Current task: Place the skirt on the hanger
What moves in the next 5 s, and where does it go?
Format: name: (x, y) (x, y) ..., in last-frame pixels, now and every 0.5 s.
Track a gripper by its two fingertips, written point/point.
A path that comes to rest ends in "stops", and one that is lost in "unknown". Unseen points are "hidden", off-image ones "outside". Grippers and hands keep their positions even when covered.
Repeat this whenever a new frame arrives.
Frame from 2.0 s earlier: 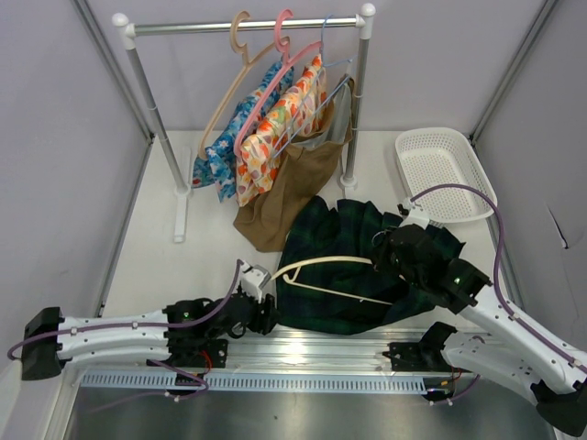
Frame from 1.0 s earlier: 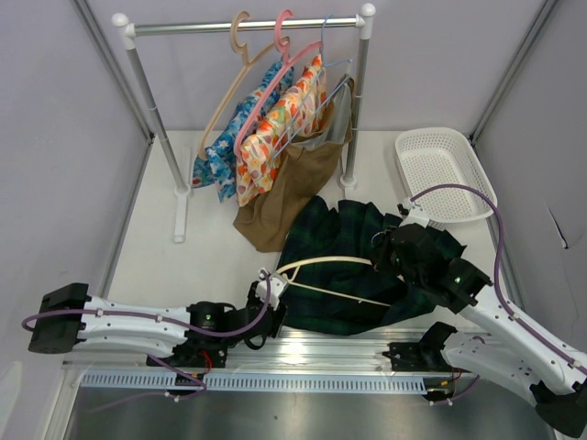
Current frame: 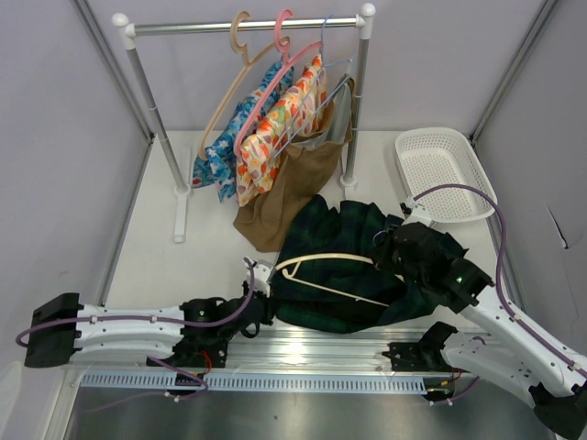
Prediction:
dark green plaid skirt: (360, 265) (360, 264) (361, 263) (361, 262) (363, 260) (364, 259) (364, 258) (364, 258) (363, 257) (354, 253) (354, 249)
cream hanger with metal hook: (352, 275) (351, 274) (350, 274) (350, 274) (351, 272) (350, 272) (348, 273) (347, 271) (344, 272) (338, 273) (335, 276)
robot's left gripper: (280, 298)/(280, 298) (276, 289)/(277, 289) (274, 273)/(274, 273) (271, 265)/(271, 265) (271, 259)/(271, 259) (268, 259)/(268, 258) (267, 253)/(267, 253) (267, 247)/(267, 247) (264, 251)/(264, 251) (253, 258)/(253, 258) (255, 261)/(256, 261)
robot's right gripper: (371, 253)/(372, 253) (372, 253)/(373, 253) (372, 254)/(372, 254) (371, 254)/(371, 254) (372, 253)/(373, 253) (372, 252)/(373, 252) (370, 254)/(371, 254) (368, 254)/(369, 254) (366, 255)/(366, 255) (356, 259)/(357, 259) (356, 261)/(357, 261)

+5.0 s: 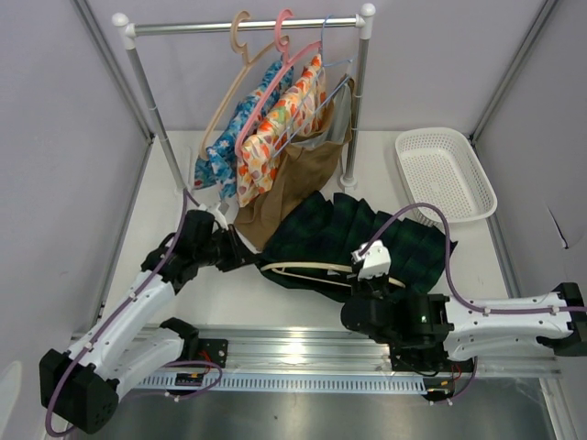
dark green plaid skirt: (354, 248) (354, 247) (353, 245) (351, 243) (346, 240) (344, 246) (345, 250) (348, 253) (349, 257) (341, 258) (331, 262)
cream hanger with metal hook: (335, 276) (333, 272) (336, 266) (339, 259) (344, 249) (348, 242) (350, 243) (353, 245) (356, 242) stops
robot's left gripper: (257, 260)/(257, 260) (259, 252)/(259, 252) (259, 245)/(260, 245) (259, 244)/(259, 244) (262, 238)/(263, 238) (264, 233)/(265, 233) (276, 232)/(276, 232) (285, 232)/(285, 232) (286, 232)/(286, 232) (280, 226)/(287, 227) (263, 195)/(275, 204)
robot's right gripper: (355, 263)/(356, 262) (355, 260)/(356, 260) (363, 259)/(364, 259) (373, 251)/(374, 251) (376, 238)/(377, 238) (379, 229)/(379, 229) (373, 228)/(374, 228) (363, 231)/(364, 231) (367, 227)/(367, 227) (364, 222)/(365, 222) (365, 221)/(365, 221)

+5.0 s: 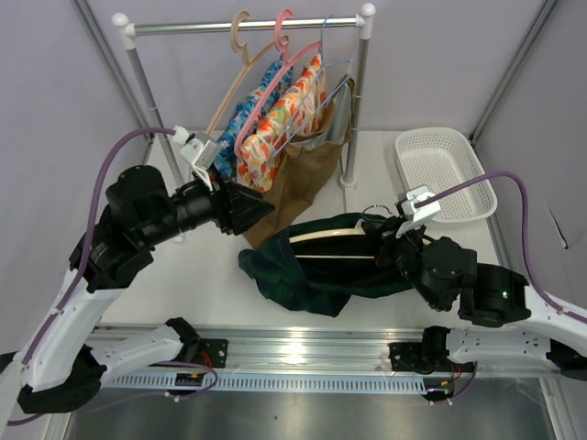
dark green plaid skirt: (330, 262) (301, 280) (298, 283) (295, 282) (294, 283) (287, 285) (272, 283) (252, 289) (249, 292) stops
cream hanger with metal hook: (360, 239) (343, 243) (335, 247) (331, 247) (327, 249) (307, 254) (273, 246) (242, 257) (239, 259) (235, 262) (235, 262)
robot's left gripper: (263, 194)/(275, 204) (317, 207)/(326, 225) (327, 221)/(334, 242) (328, 234)/(334, 249) (324, 240)/(325, 243) (301, 246)/(302, 248) (263, 242)/(266, 244) (234, 258)/(236, 259) (229, 261)/(231, 262) (225, 264)/(228, 266) (225, 264)/(227, 266)
robot's right gripper: (365, 221)/(365, 221) (350, 217)/(351, 216) (340, 218)/(340, 217) (335, 218)/(335, 218) (332, 220)/(332, 220) (310, 221)/(336, 206) (281, 180)/(307, 170) (255, 129)/(277, 121) (198, 118)/(204, 115) (176, 146)/(184, 141) (184, 156)/(193, 151)

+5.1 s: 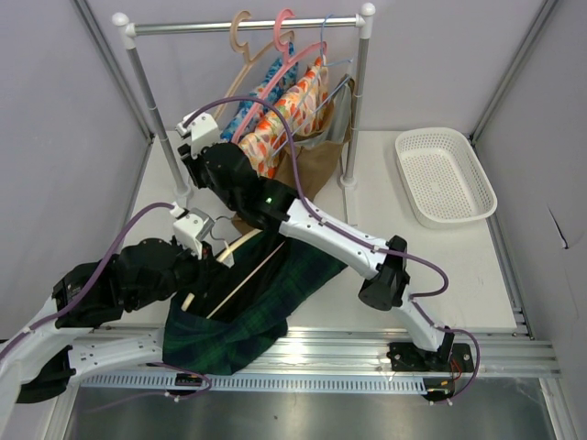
dark green plaid skirt: (247, 293) (240, 291) (228, 285) (209, 270) (187, 253) (176, 228) (192, 210) (197, 193) (196, 169) (199, 149) (196, 141)
cream hanger with metal hook: (235, 262) (226, 258) (211, 249) (190, 227) (167, 202) (161, 174) (177, 151) (183, 125) (183, 99) (183, 80) (176, 71)
robot's left gripper: (225, 264)/(227, 266) (220, 263)/(223, 264) (206, 254)/(209, 255) (169, 242)/(172, 243) (144, 214)/(148, 215) (146, 182)/(150, 183) (170, 156)/(174, 156) (173, 131)/(177, 130) (176, 101)/(179, 101) (176, 82)/(179, 82) (170, 75)/(173, 74)
robot's right gripper: (188, 157)/(196, 152) (219, 152)/(227, 149) (250, 140)/(258, 138) (263, 145)/(270, 143) (272, 142)/(278, 140) (276, 144)/(282, 143) (276, 146)/(281, 145) (274, 148)/(279, 147) (276, 148)/(280, 147) (275, 146)/(279, 145) (274, 143)/(277, 142)

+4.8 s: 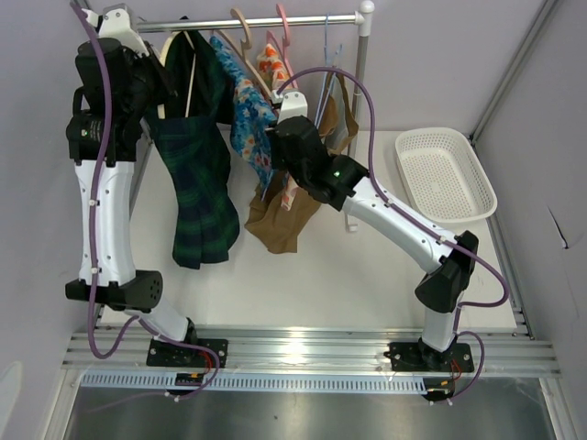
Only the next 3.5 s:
robot's left gripper: (167, 76)/(170, 75) (175, 70)/(178, 70) (177, 70)/(181, 70) (180, 70)/(183, 70) (159, 48)/(172, 46) (154, 60)/(173, 58) (146, 84)/(168, 83) (188, 167)/(207, 170)
robot's right gripper: (274, 145)/(278, 144) (274, 142)/(278, 141) (273, 142)/(276, 141) (273, 142)/(276, 141) (269, 144)/(275, 142) (252, 151)/(273, 146) (235, 160)/(260, 152) (318, 188)/(349, 184)

